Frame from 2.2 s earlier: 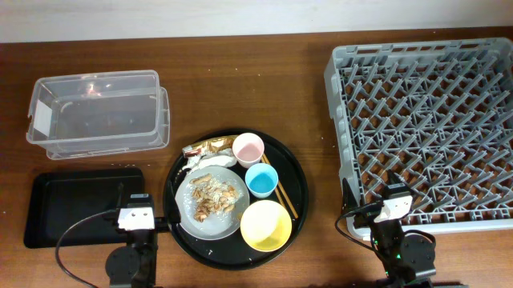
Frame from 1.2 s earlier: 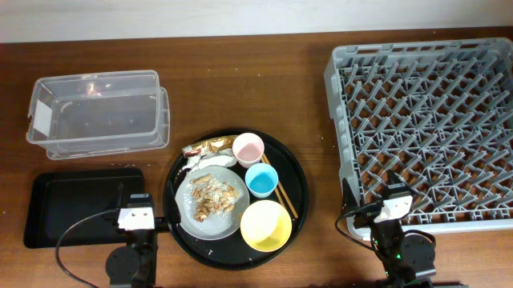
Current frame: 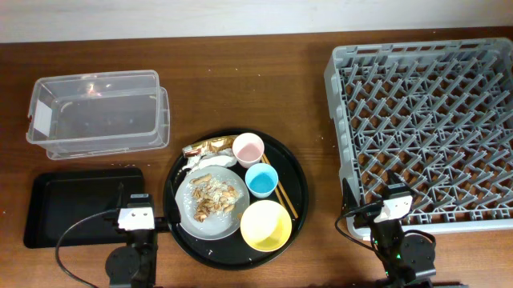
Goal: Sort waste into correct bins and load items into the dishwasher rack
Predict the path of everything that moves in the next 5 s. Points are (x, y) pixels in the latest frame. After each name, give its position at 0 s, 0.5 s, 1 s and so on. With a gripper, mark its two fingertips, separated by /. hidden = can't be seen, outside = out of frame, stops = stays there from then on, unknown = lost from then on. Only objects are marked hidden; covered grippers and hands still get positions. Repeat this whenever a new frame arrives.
gold foil wrapper: (208, 146) (208, 146) (208, 146) (208, 146) (208, 146) (208, 146) (208, 146) (209, 146) (209, 145) (206, 131) (202, 114)
robot's left gripper: (122, 185)/(167, 182) (122, 183)/(167, 181) (194, 186)/(225, 221) (173, 178)/(210, 195) (158, 157)/(198, 159) (169, 141)/(208, 139) (174, 118)/(210, 121) (186, 122)/(218, 132) (199, 136)/(220, 146) (202, 141)/(216, 147) (209, 136)/(209, 136)

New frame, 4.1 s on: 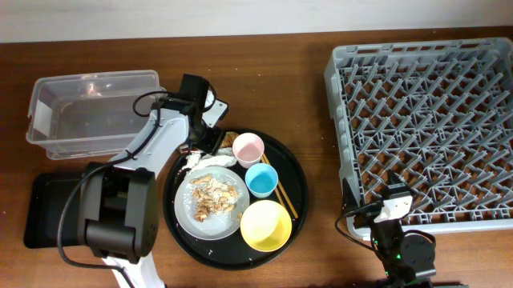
gold foil wrapper: (209, 145) (205, 128) (201, 111) (191, 99) (158, 109) (124, 119) hidden (111, 123) stops
robot's left gripper: (200, 137)/(219, 146) (205, 142)/(213, 146) (209, 129)/(209, 129) (167, 87)/(167, 87) (96, 93)/(97, 89) (96, 105)/(107, 67) (177, 97)/(201, 86) (194, 139)/(218, 138) (196, 155)/(219, 155) (198, 160)/(219, 159) (208, 159)/(208, 159)

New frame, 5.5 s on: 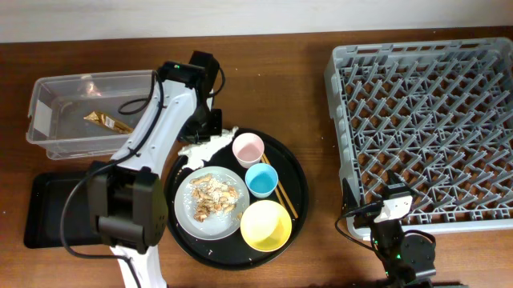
large white napkin: (208, 145) (150, 100) (123, 107) (121, 123) stops
small white tissue: (194, 157) (194, 157) (194, 157) (194, 157) hidden hidden hidden hidden (133, 101) stops
robot's left gripper: (205, 140)/(205, 140) (160, 90)/(160, 90) (84, 106)/(122, 88) (163, 117)/(203, 112) (185, 157)/(212, 154) (189, 161)/(202, 158) (193, 132)/(193, 132) (102, 95)/(131, 81) (100, 112)/(138, 93) (54, 126)/(88, 93) (34, 142)/(66, 106)

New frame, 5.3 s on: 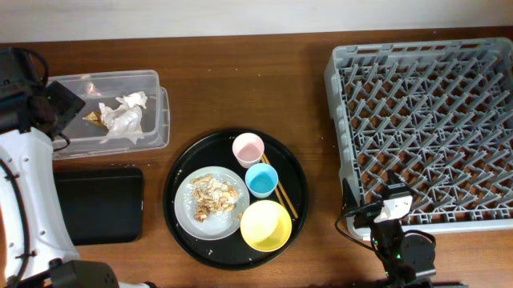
pink cup: (248, 150) (248, 150) (248, 150) (248, 150) (248, 150) hidden hidden hidden (269, 107) (369, 72) (434, 70)
robot's right gripper: (346, 179)/(387, 171) (325, 210)/(340, 180) (318, 156)/(342, 141) (227, 148)/(263, 128) (225, 151)/(246, 138) (223, 158)/(236, 150) (225, 160)/(237, 153) (229, 155)/(231, 153) (235, 120)/(235, 120) (379, 49)/(379, 49) (442, 65)/(442, 65)

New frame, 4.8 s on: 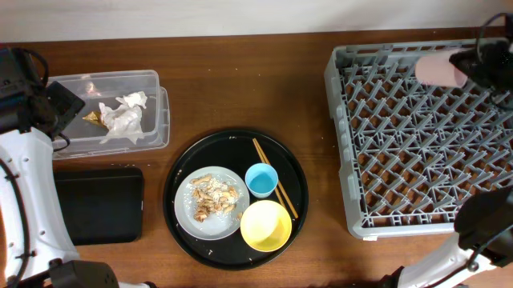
pink cup: (440, 70) (425, 70) (429, 77) (433, 82) (430, 83) (420, 80) (419, 80) (418, 80) (418, 81) (418, 85) (430, 75)
robot's right gripper: (449, 59)/(449, 60) (436, 63)/(436, 63) (442, 71)/(442, 71) (451, 77)/(451, 77) (446, 69)/(446, 69) (453, 54)/(453, 54) (445, 70)/(445, 70) (412, 43)/(438, 48) (390, 59)/(429, 53) (404, 73)/(420, 70) (417, 67)/(418, 67)

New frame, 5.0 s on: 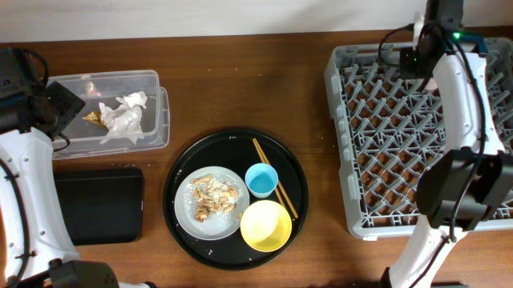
pink cup: (430, 75) (423, 64) (399, 72) (386, 83) (390, 86) (397, 90) (401, 101) (402, 103) stops
robot's right gripper: (417, 67)/(418, 67) (423, 46)/(423, 46) (391, 68)/(391, 68) (385, 77)/(385, 77) (399, 79)/(399, 80) (406, 85)/(409, 90) (446, 94)/(457, 102) (408, 86)/(408, 86) (410, 92)/(410, 92) (417, 70)/(421, 72) (271, 130)/(298, 121)

